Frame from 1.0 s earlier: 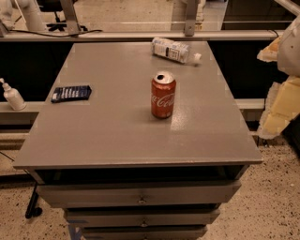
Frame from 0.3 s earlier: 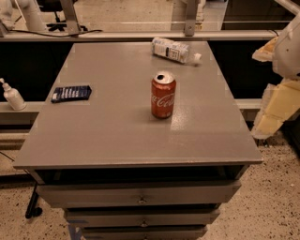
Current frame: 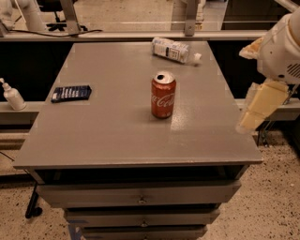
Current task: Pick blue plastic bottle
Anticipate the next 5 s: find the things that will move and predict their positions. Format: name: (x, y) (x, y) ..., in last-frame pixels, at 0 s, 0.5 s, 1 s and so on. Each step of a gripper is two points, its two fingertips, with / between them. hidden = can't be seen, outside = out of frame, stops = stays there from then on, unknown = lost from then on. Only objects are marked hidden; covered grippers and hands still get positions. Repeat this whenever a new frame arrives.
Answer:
robot gripper: (241, 129)/(240, 54) (219, 107)/(224, 39) (201, 88)/(211, 27) (199, 85)/(209, 26) (198, 76)/(211, 21) (198, 68)/(216, 20) (194, 66)/(217, 23) (184, 65)/(207, 32) (174, 64)/(193, 39) (171, 62)/(184, 42) (172, 58)/(178, 46)

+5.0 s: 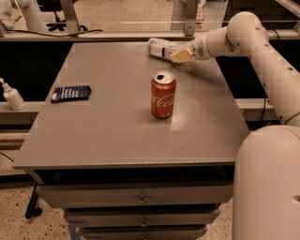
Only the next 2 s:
clear plastic bottle with label: (171, 51) (172, 50) (171, 50) (167, 48) (159, 43)
robot gripper: (172, 58)/(178, 46) (174, 57)/(180, 45) (173, 57)/(180, 45) (172, 56)/(179, 43) (166, 53)/(174, 38)

